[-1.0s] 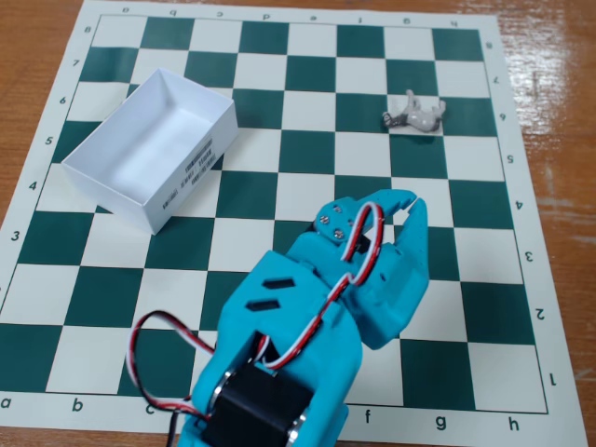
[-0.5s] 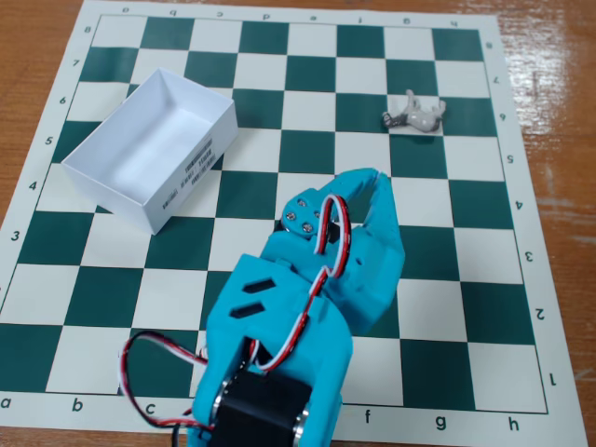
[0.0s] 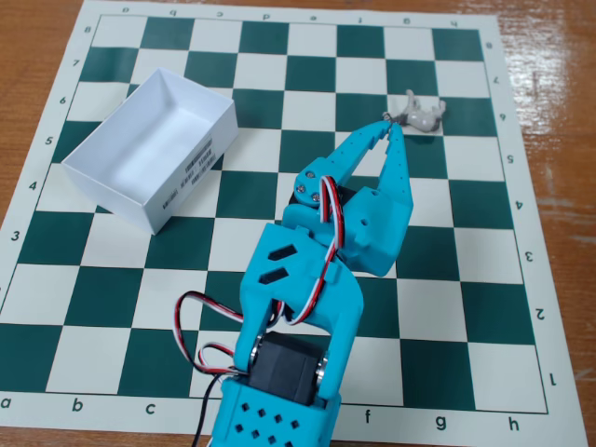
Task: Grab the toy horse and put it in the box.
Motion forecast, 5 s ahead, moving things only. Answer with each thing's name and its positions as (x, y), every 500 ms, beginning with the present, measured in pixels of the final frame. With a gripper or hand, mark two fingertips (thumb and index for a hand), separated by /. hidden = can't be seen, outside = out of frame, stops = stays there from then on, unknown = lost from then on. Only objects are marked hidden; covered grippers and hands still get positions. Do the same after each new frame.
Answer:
white open box: (152, 149) (152, 149) (152, 149) (152, 149) (152, 149) (152, 149) (152, 149) (152, 149) (152, 149) (149, 151) (144, 163)
human hand: outside outside outside outside outside outside outside (340, 131)/(352, 117) (222, 159)/(240, 159) (120, 189)/(140, 200) outside
gripper: (346, 220)/(346, 220) (330, 205)/(330, 205) outside outside outside stops

